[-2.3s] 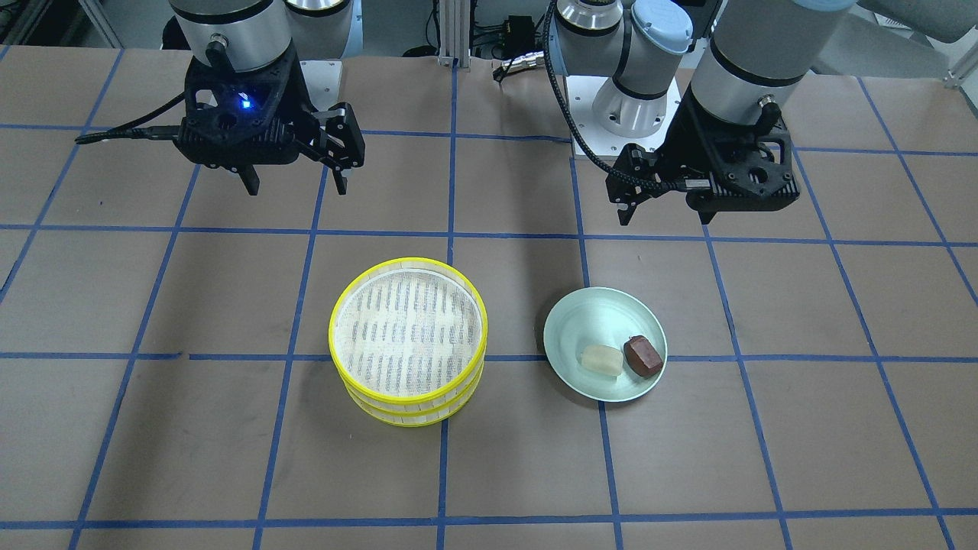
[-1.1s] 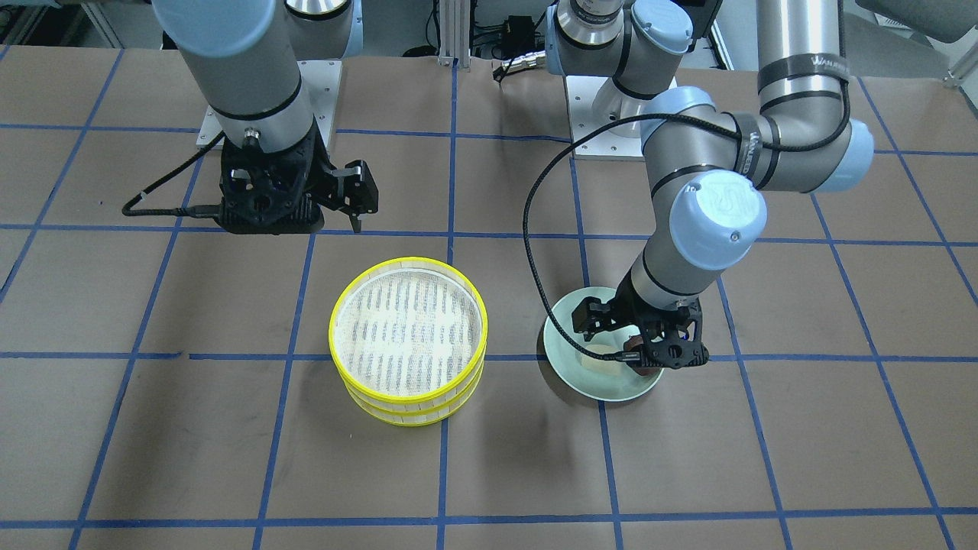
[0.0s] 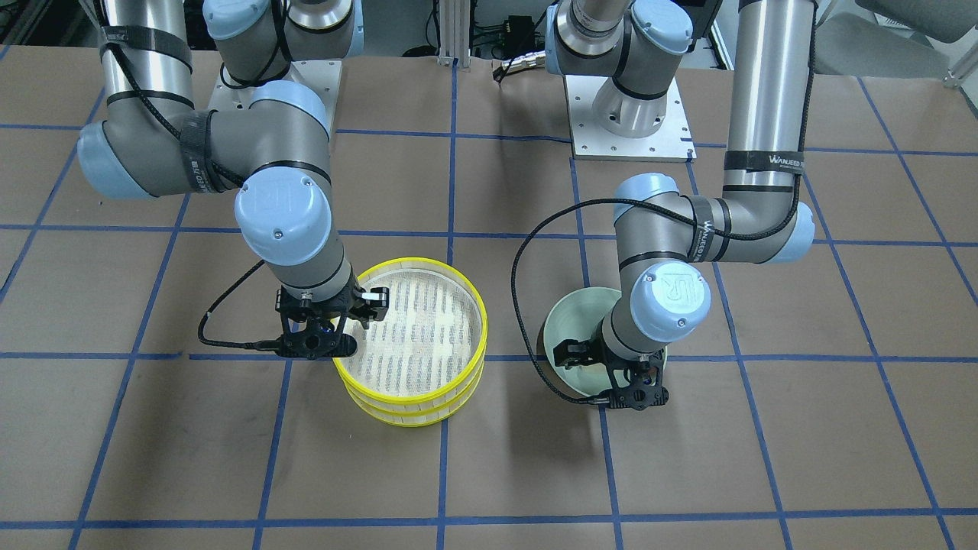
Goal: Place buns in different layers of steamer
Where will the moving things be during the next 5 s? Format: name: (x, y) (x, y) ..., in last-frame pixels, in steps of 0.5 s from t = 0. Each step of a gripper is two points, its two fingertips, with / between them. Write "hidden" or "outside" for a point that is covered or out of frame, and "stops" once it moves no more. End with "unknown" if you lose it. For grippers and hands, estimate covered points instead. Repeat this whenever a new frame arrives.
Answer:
yellow-rimmed steamer tray: (408, 332) (365, 327) (322, 322) (286, 318) (250, 313) (214, 309) (229, 311) (248, 315) (356, 330) (408, 332) (418, 331)
white bun: hidden hidden (594, 367) hidden hidden hidden hidden (393, 353) hidden hidden hidden
robot's left gripper: (620, 360)/(568, 363) (608, 358)/(562, 360) (590, 361)/(578, 362) (591, 359)/(584, 359) (511, 332)/(505, 333) (454, 333)/(449, 334) (464, 330)/(420, 338) (525, 355)/(463, 358) (653, 371)/(594, 372) (684, 353)/(631, 354) (670, 344)/(618, 349)
robot's right gripper: (369, 321)/(326, 322) (325, 319)/(320, 319) (247, 309)/(242, 308) (140, 304)/(134, 304) (129, 302)/(123, 301) (136, 300)/(130, 299) (137, 299)/(131, 299) (167, 304)/(161, 303) (282, 314)/(276, 313) (344, 319)/(338, 318) (346, 321)/(340, 320)

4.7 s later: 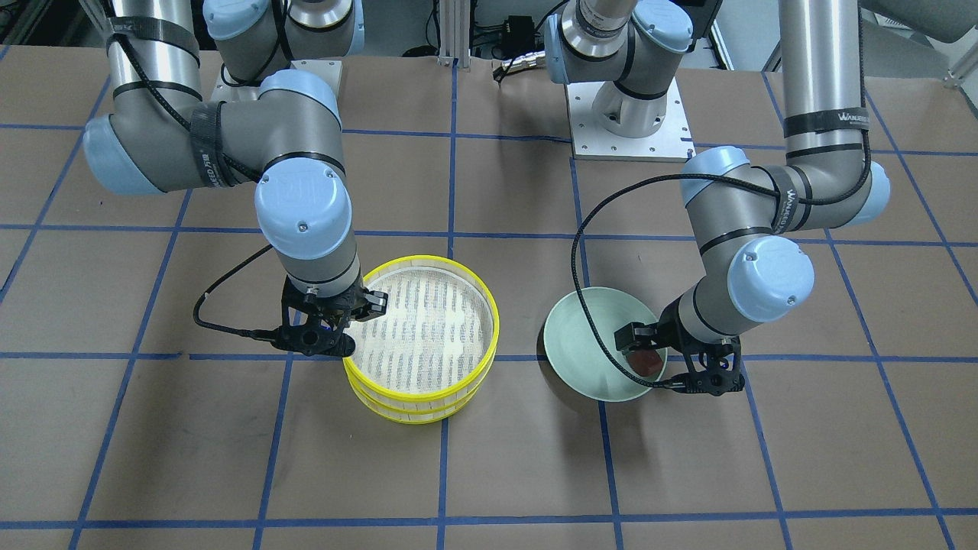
brown bun: (643, 356) (642, 358) (640, 360) (637, 361) (627, 353) (562, 332) (479, 307) (433, 292) (426, 285) (419, 278) (419, 278)
robot's left gripper: (679, 347)/(626, 350) (668, 344)/(617, 348) (653, 344)/(610, 347) (637, 350)/(626, 351) (633, 344)/(623, 344) (553, 303)/(545, 303) (454, 277)/(447, 278) (428, 283)/(416, 285) (470, 285)/(408, 289) (581, 296)/(512, 298) (687, 252)/(609, 253)
robot's right gripper: (346, 319)/(341, 319) (344, 321)/(339, 321) (339, 320)/(334, 319) (354, 319)/(316, 315) (343, 267)/(268, 260) (324, 189)/(241, 184) (289, 188)/(202, 190) stops

